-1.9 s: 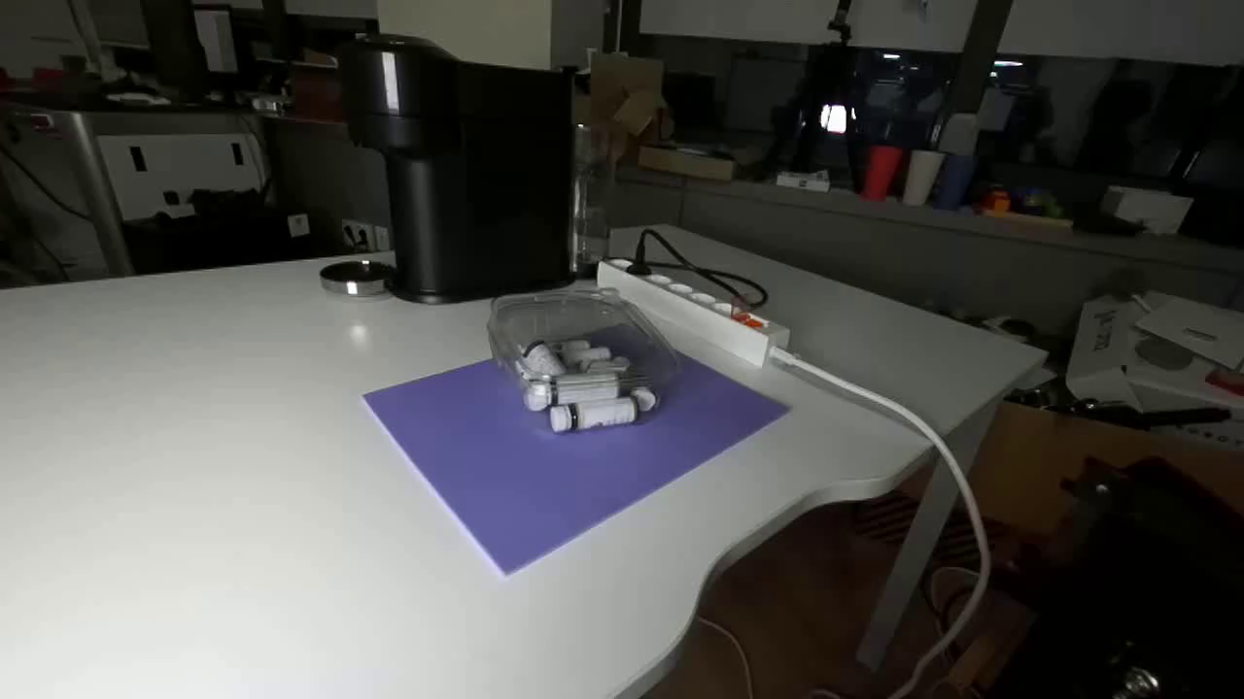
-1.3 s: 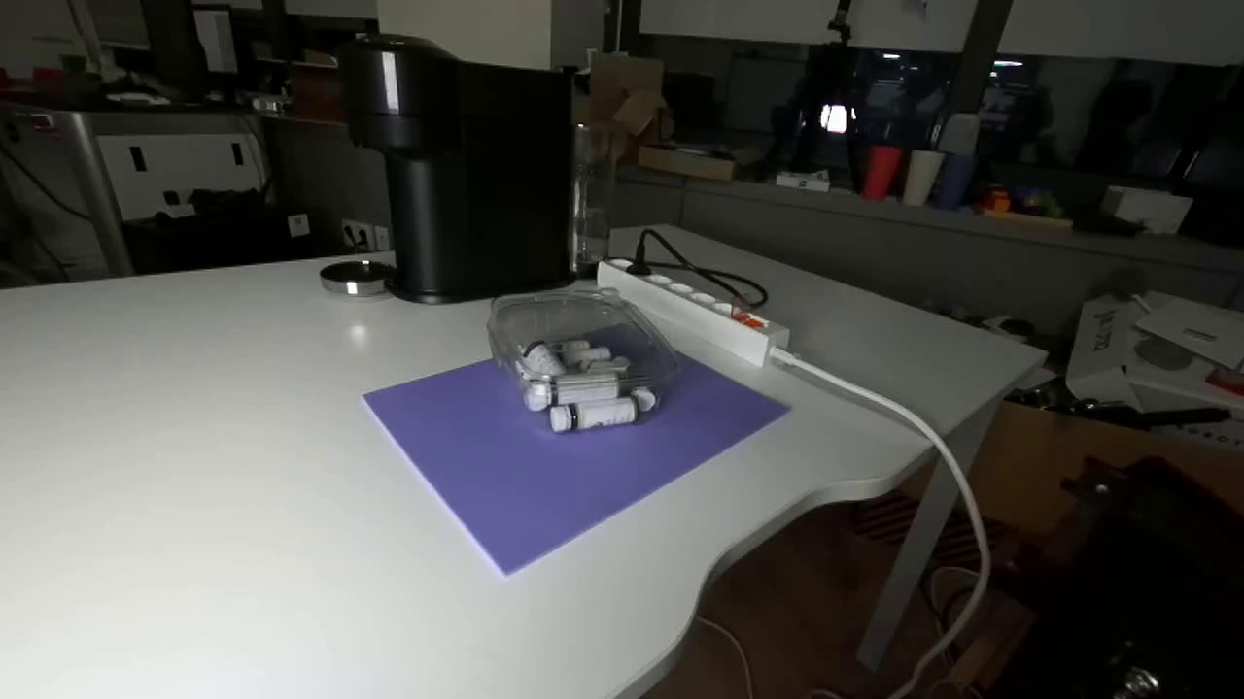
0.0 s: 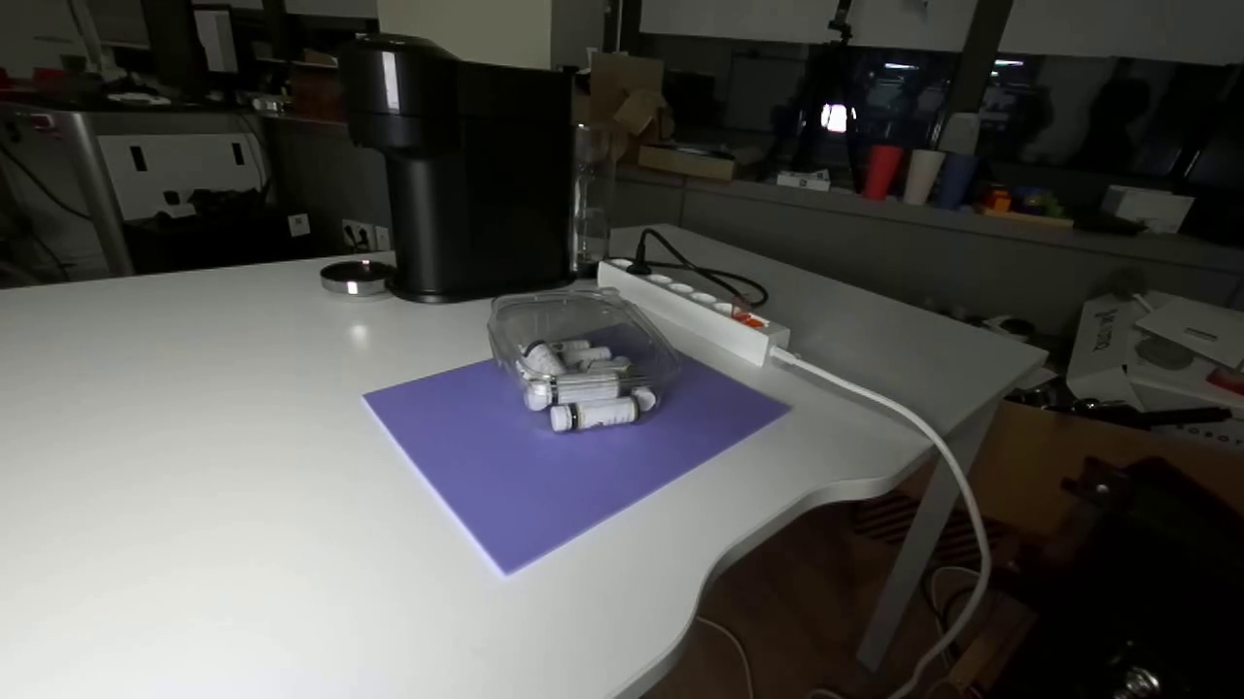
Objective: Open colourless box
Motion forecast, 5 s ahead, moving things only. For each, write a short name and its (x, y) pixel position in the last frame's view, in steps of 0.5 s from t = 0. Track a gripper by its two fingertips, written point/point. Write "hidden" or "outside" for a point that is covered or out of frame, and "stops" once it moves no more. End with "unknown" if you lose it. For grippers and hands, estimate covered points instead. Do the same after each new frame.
gripper: outside (715, 28)/outside (724, 79)/(616, 22) (675, 153)/(592, 133) (636, 171)/(563, 168) (623, 205)/(560, 202) (658, 251)/(613, 255) (675, 267)/(635, 275) (672, 271)/(633, 279) (654, 281)/(617, 295) (628, 281)/(592, 296)

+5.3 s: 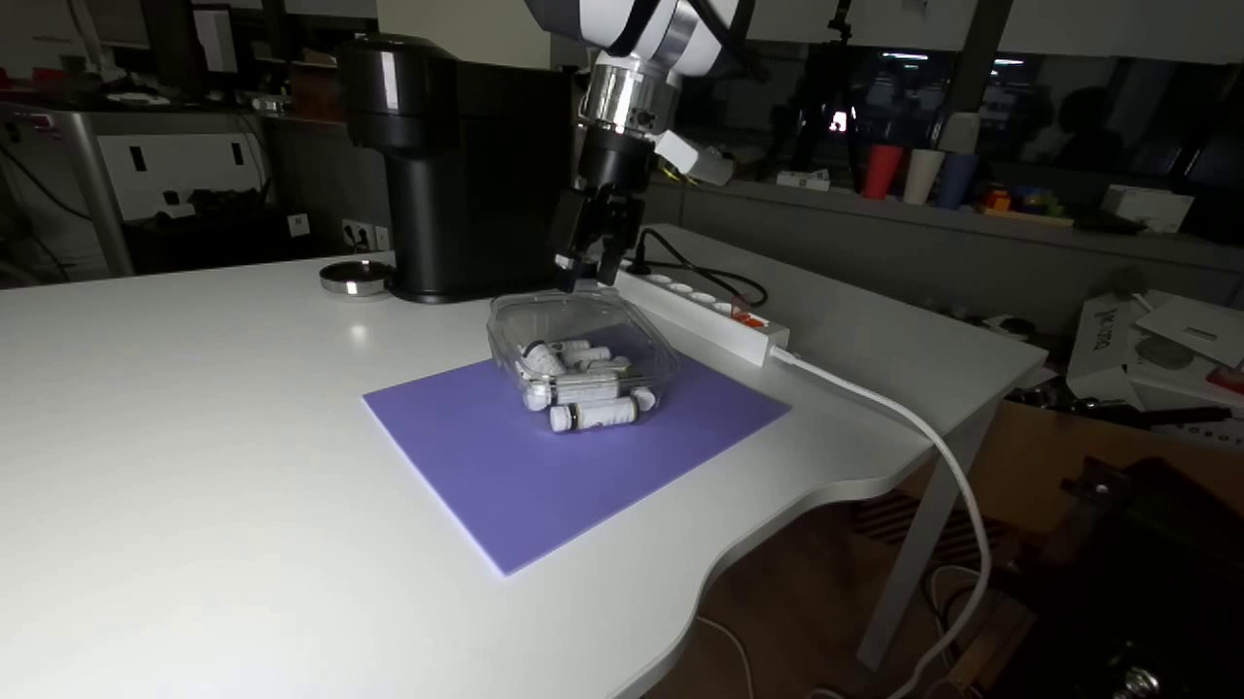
clear plastic box lid: (581, 330) (581, 330) (581, 330) (581, 330) (580, 330) (579, 330) (573, 327) (558, 314) (548, 285) (520, 271) (477, 275)
gripper: (605, 282)/(568, 290) (605, 287)/(568, 282) (624, 291)/(592, 279) (645, 277)/(618, 280) (638, 286)/(610, 289) (624, 299)/(596, 302) (614, 295)/(582, 296) (586, 290)/(547, 281) (557, 261)/(516, 235) (523, 245)/(483, 201) (471, 261)/(423, 217)

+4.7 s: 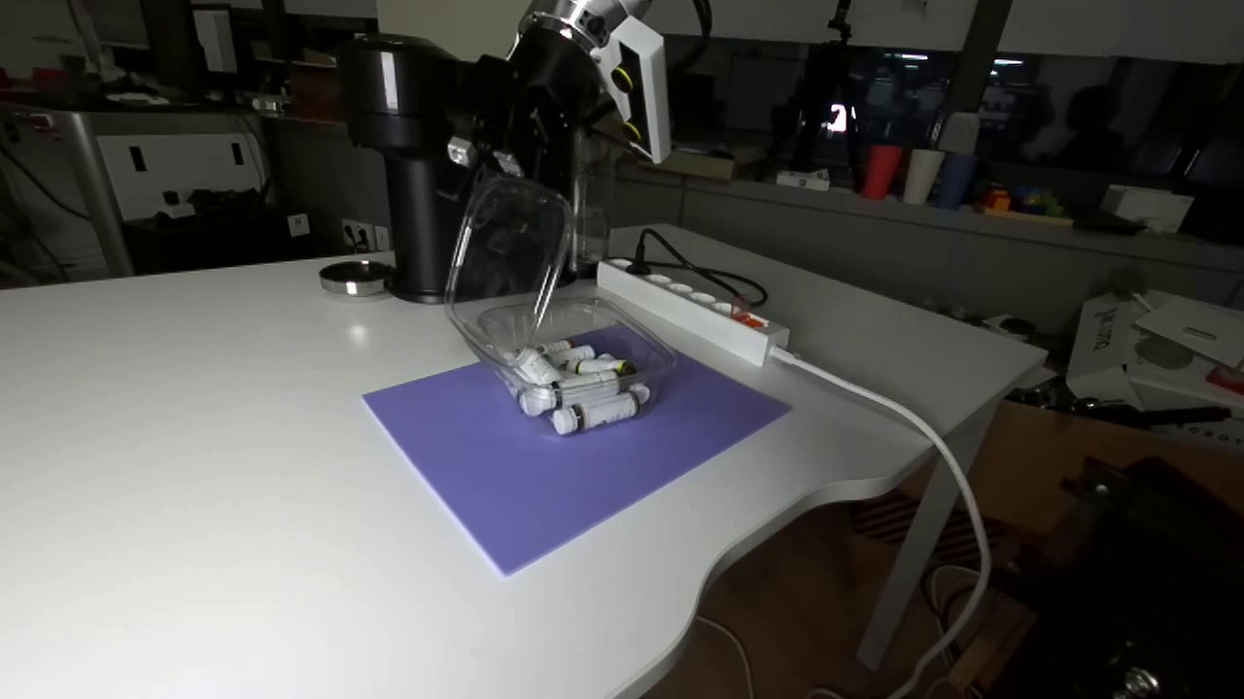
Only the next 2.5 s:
clear plastic box lid: (507, 264) (451, 285) (403, 313) (381, 337) (380, 416) (381, 421)
gripper: (498, 250)/(455, 203) (455, 273)/(397, 241) (397, 306)/(310, 297) (365, 289)/(271, 309) (318, 245)/(199, 263) (319, 236)/(197, 251)

